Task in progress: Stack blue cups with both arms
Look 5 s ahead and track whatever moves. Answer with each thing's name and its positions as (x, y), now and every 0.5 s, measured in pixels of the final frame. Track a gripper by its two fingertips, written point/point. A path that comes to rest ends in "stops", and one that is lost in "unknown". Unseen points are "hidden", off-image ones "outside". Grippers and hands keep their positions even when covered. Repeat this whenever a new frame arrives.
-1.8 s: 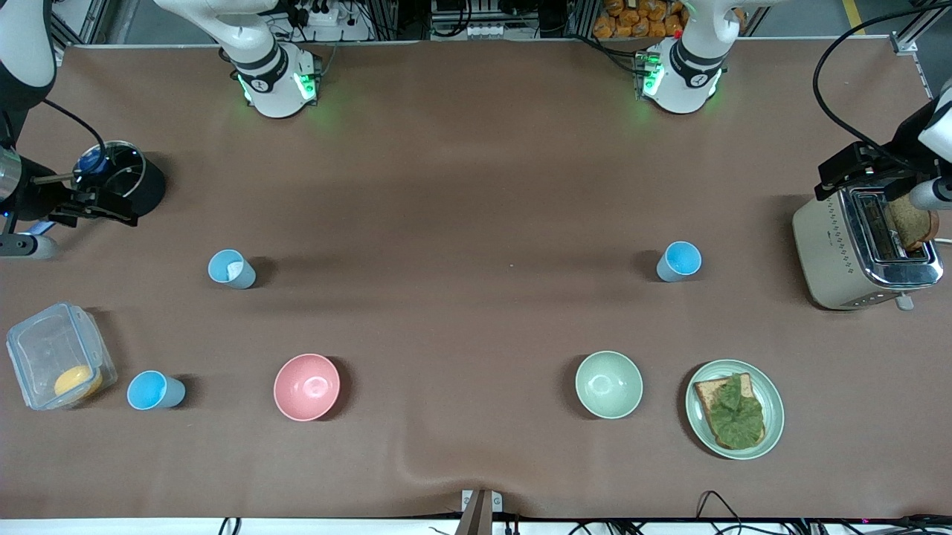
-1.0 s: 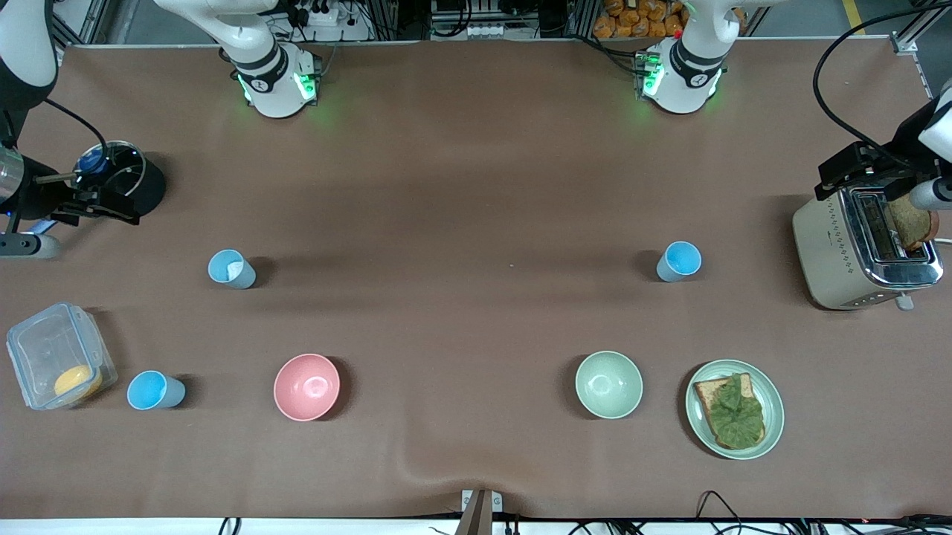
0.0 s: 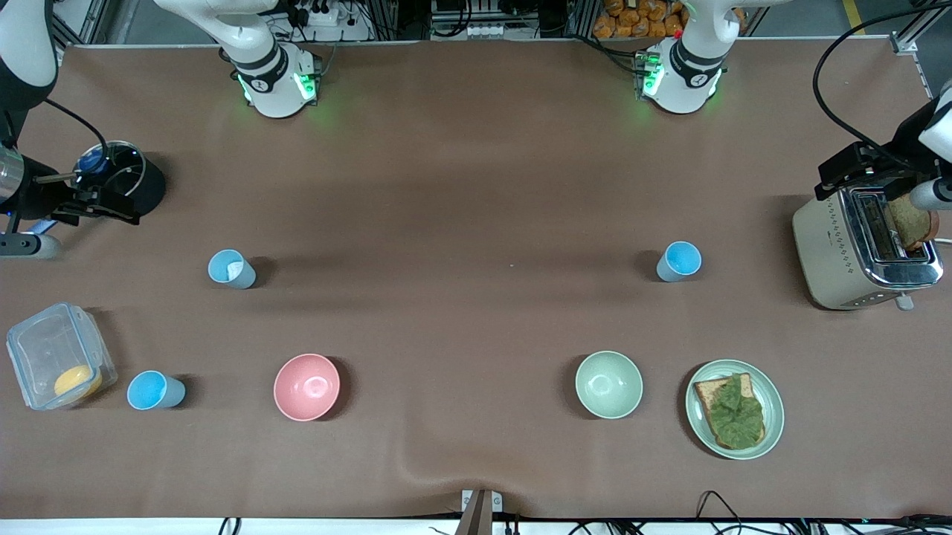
robot's right gripper: (81, 220)/(136, 219) (80, 220)/(136, 219) (80, 220)/(136, 219) (80, 220)/(136, 219) (80, 220)/(136, 219) (80, 220)/(136, 219) (80, 220)/(136, 219) (80, 219)/(136, 218) (81, 219)/(136, 218) (115, 242)/(166, 239) (158, 273)/(201, 268)

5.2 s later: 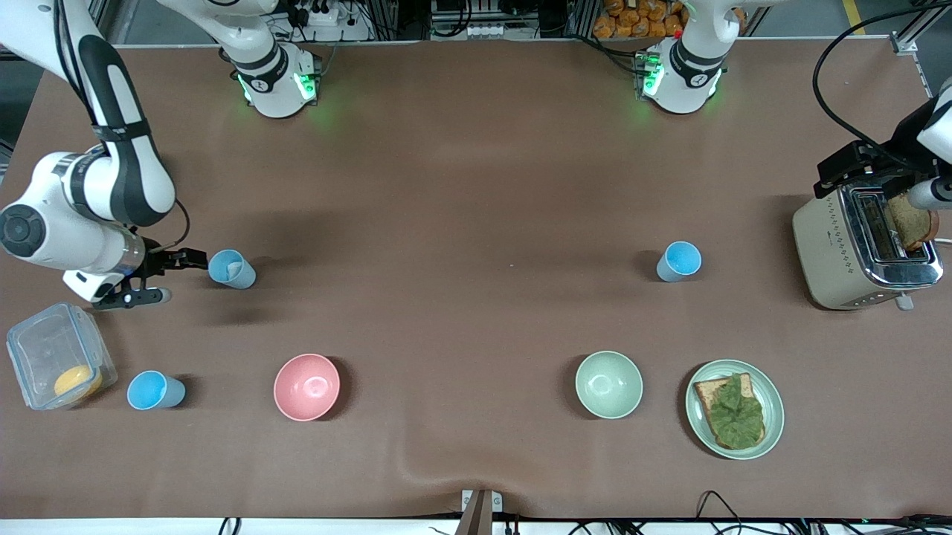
blue cup with white inside: (232, 269) (232, 269) (236, 265) (291, 266) (422, 249) (466, 248) stops
robot's left gripper: (820, 193)/(883, 193) (820, 193)/(883, 192) (820, 193)/(883, 192) (820, 194)/(882, 193) (810, 202)/(871, 201) (797, 212)/(855, 212) (791, 219)/(848, 218) (719, 234)/(770, 234) (674, 244)/(719, 244) (656, 253)/(697, 254) (646, 260)/(685, 260)
robot's right gripper: (164, 270)/(204, 265) (190, 265)/(216, 260) (217, 262)/(218, 262) (263, 263)/(265, 263) (406, 241)/(408, 241) (455, 240)/(456, 240) (446, 243)/(470, 248) (341, 265)/(384, 280) (244, 279)/(289, 289) (118, 259)/(168, 263) (80, 216)/(132, 220)

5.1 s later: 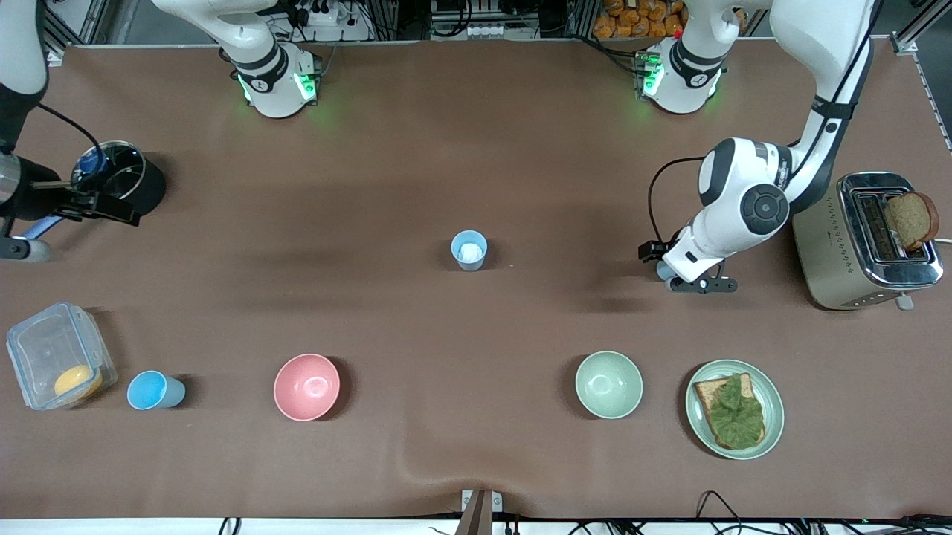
plain blue cup: (675, 263) (675, 265) (658, 272) (576, 251) (497, 230) (463, 230) (467, 243) stops
robot's left gripper: (646, 260)/(683, 260) (660, 260)/(670, 260) (657, 270)/(658, 270) (553, 231)/(554, 231) (464, 207)/(465, 208) (451, 213)/(452, 213) (459, 223)/(460, 223) (456, 233)/(479, 238) (531, 267)/(579, 270) (701, 220)/(754, 220) (842, 181)/(897, 179)

